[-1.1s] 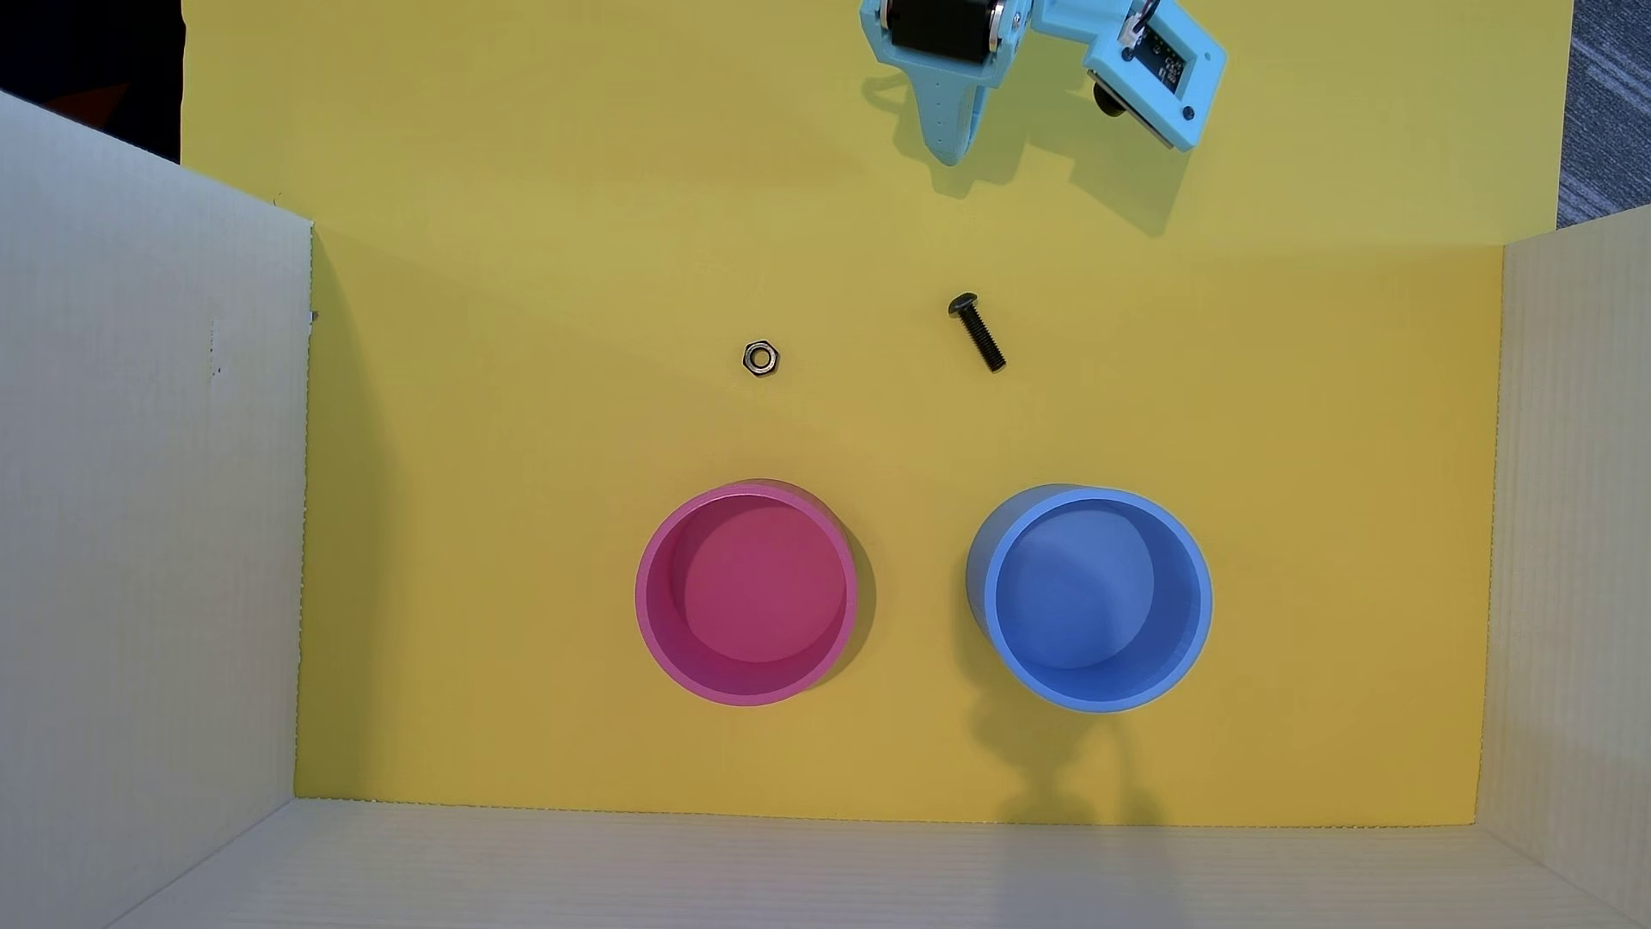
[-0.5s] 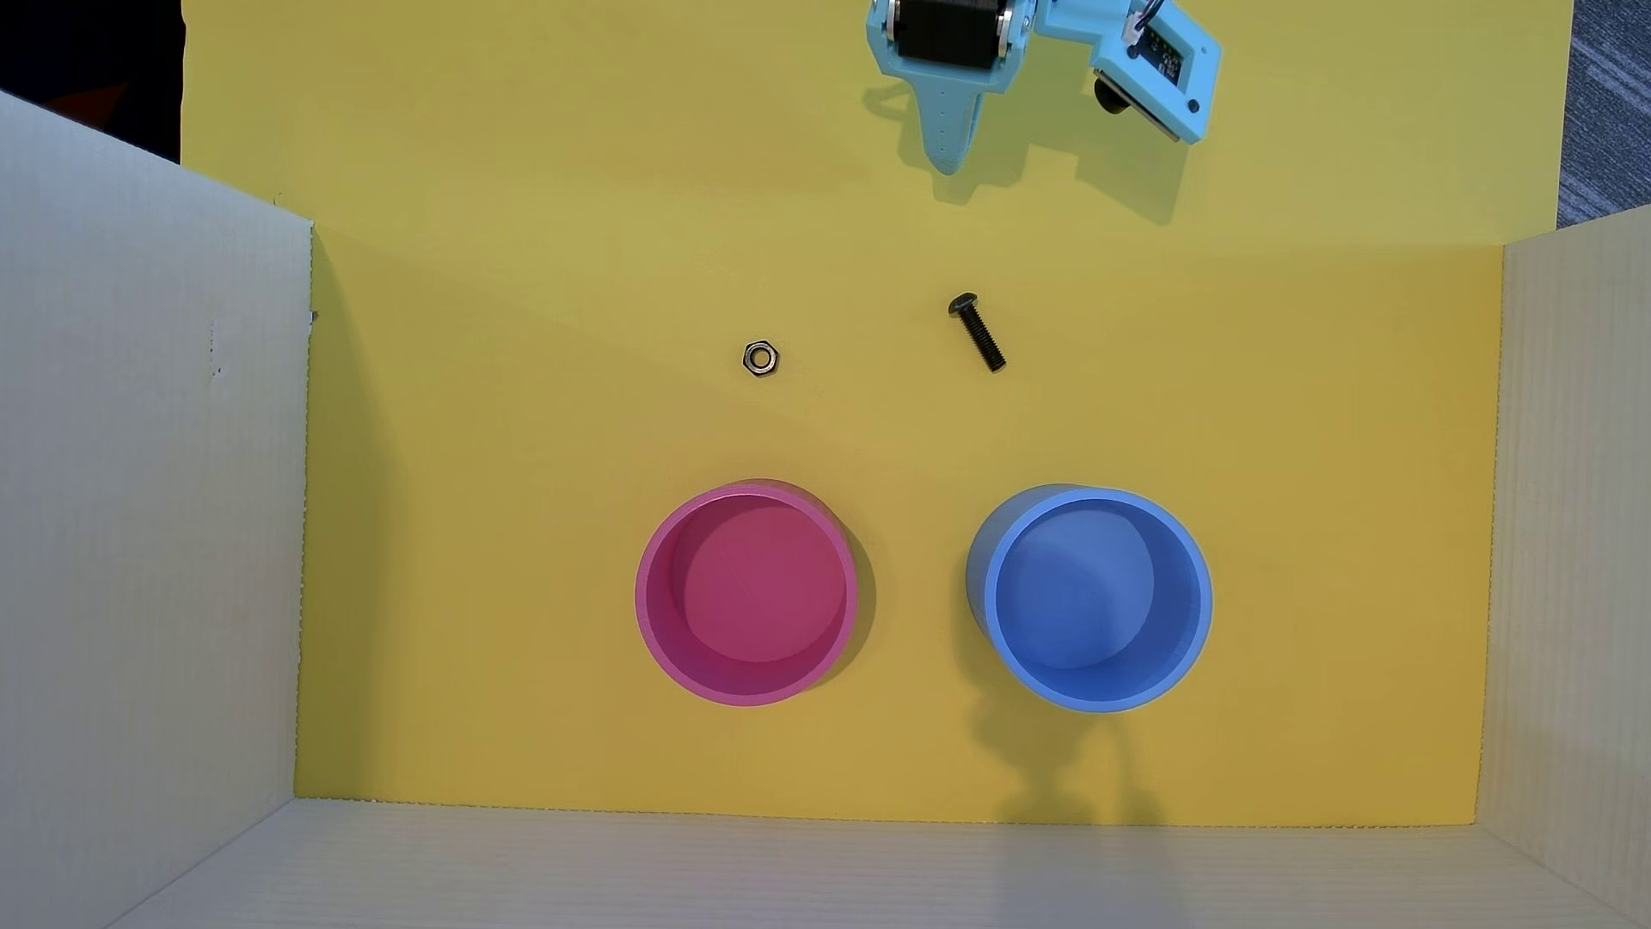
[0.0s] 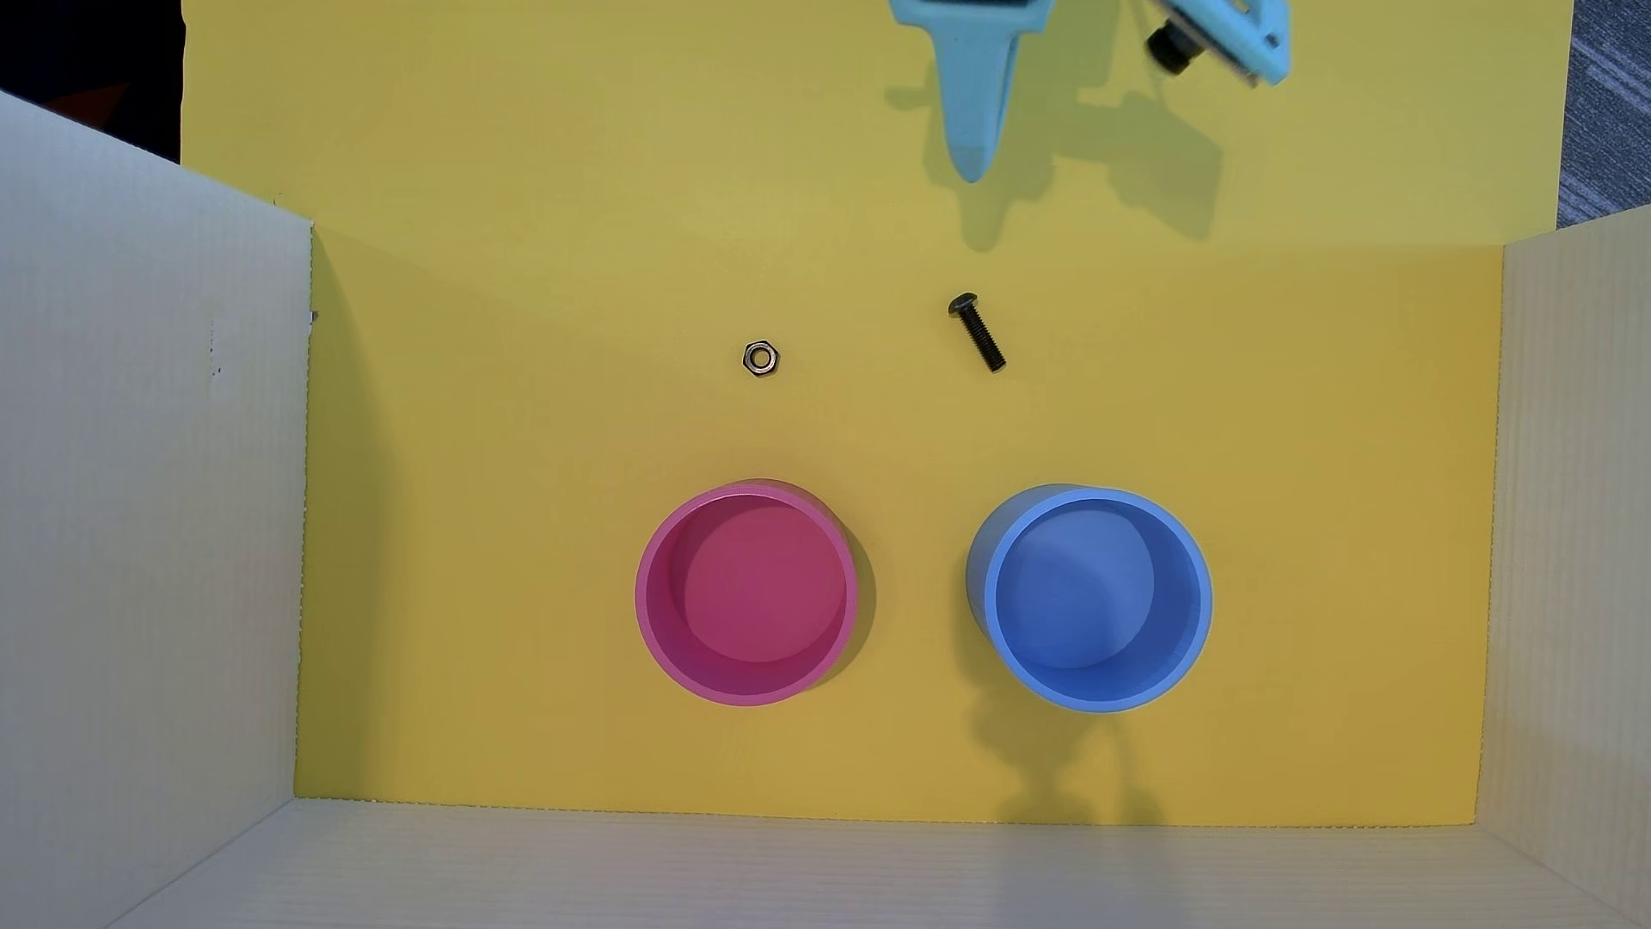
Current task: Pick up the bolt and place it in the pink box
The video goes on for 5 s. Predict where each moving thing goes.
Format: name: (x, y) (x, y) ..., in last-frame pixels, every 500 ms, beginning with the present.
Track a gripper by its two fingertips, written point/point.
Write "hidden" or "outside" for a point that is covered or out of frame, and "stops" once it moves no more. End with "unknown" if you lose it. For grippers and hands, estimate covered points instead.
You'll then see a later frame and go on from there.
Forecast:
gripper: (961, 189)/(961, 187) (1030, 202)/(1030, 199) (1026, 274)/(1042, 207) (998, 287)/(1025, 209) (984, 269)/(1018, 193) (1023, 267)/(1050, 189) (1020, 282)/(1048, 205) (977, 281)/(1010, 208) (978, 303)/(981, 298) (936, 356)/(939, 350) (907, 429)/(910, 423)

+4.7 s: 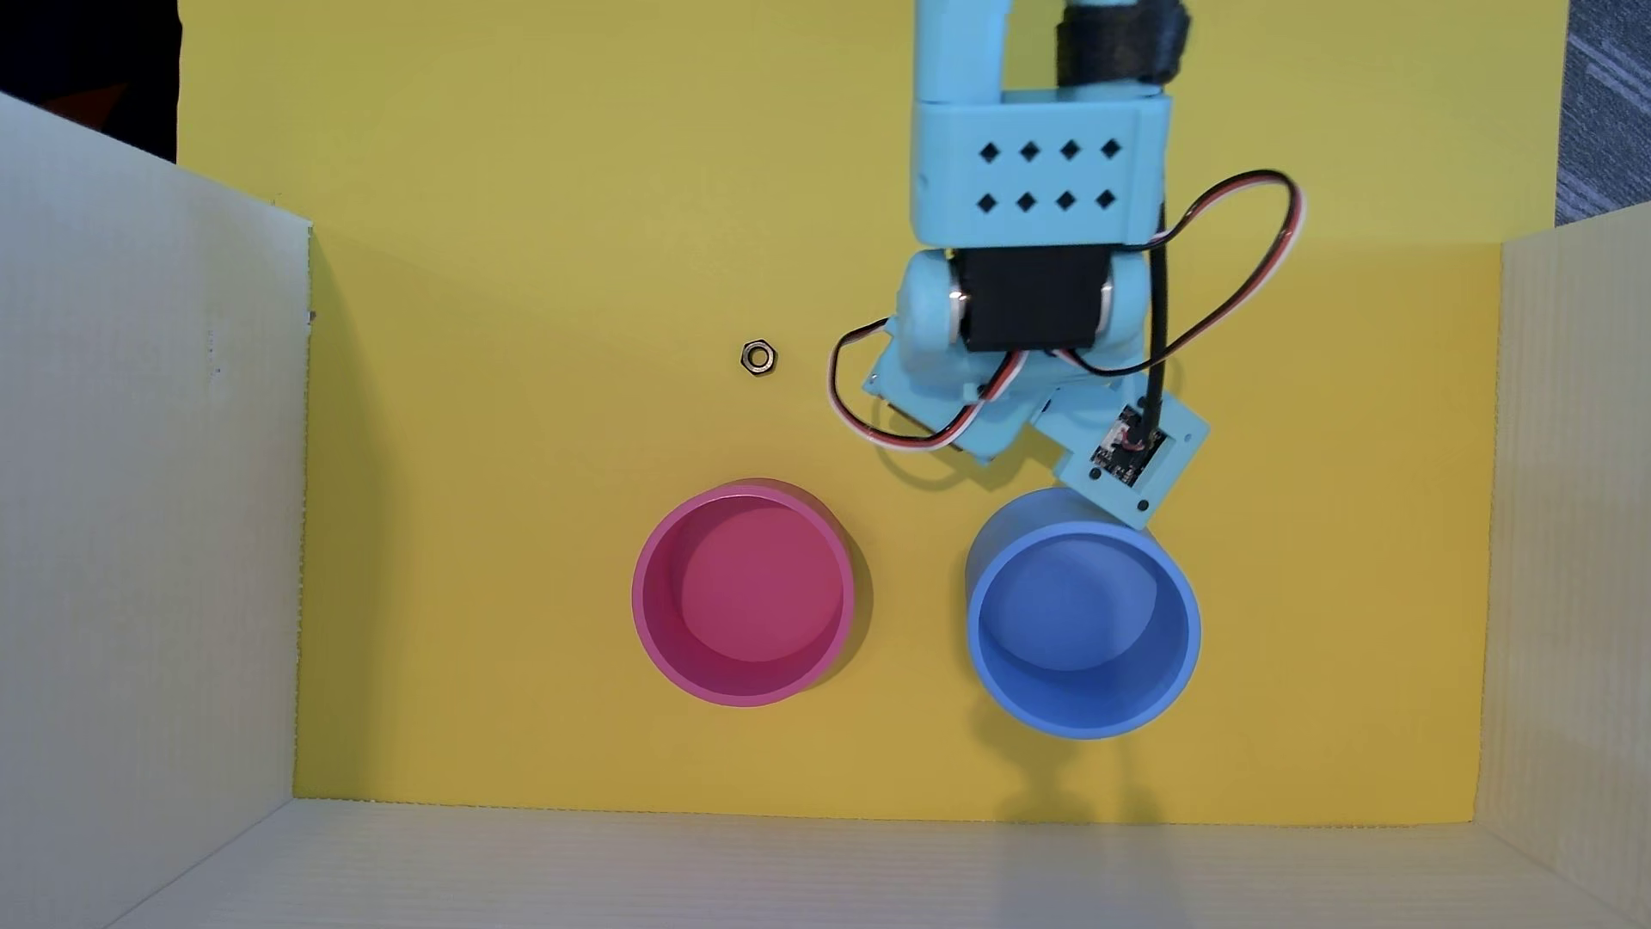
gripper: (923, 370)/(926, 364) (887, 465)/(891, 460) (841, 533)/(845, 526) (779, 540)/(783, 533) (773, 563)/(778, 556) (777, 561)/(791, 540) (893, 421)/(893, 421) (922, 279)/(922, 279) (1003, 233)/(1003, 233) (999, 150)/(999, 150) (990, 141)/(990, 141)

